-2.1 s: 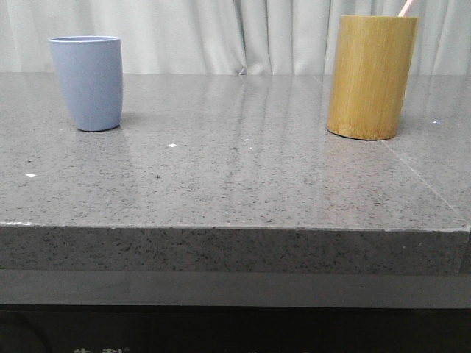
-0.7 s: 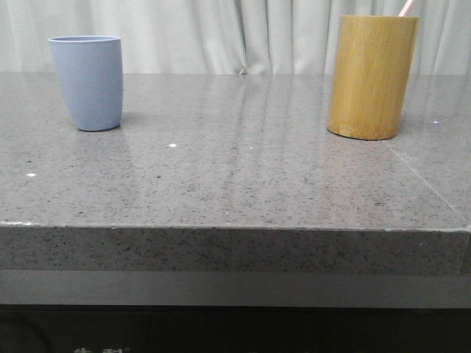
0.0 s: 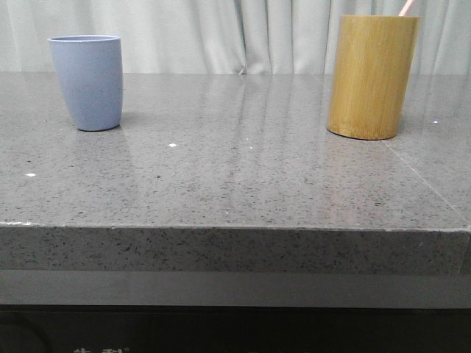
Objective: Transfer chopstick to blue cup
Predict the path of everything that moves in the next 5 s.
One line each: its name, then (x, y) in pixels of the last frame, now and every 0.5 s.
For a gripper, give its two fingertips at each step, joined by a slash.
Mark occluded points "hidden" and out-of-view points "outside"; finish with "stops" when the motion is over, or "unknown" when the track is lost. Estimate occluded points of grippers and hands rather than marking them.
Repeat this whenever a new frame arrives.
blue cup: (89, 82) (89, 82) (89, 82) (89, 82) (89, 82) (91, 80) (146, 53) (213, 59) (221, 84) stops
left black gripper: outside outside outside outside (43, 47)/(85, 50) (57, 53)/(72, 54) (112, 21)/(126, 23) (179, 27)/(196, 29) (190, 55)/(209, 58) (186, 40)/(218, 42) outside

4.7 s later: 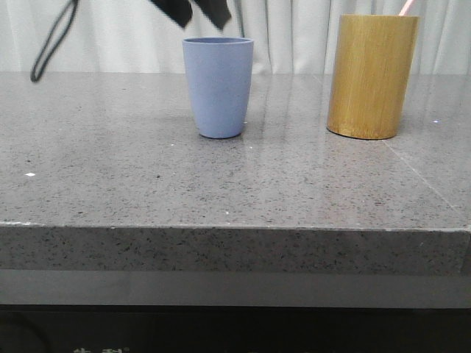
pink chopstick: (383, 50) (383, 50) (383, 50) (383, 49) (384, 43) (385, 38) hidden hidden (208, 19) (194, 43) (196, 46)

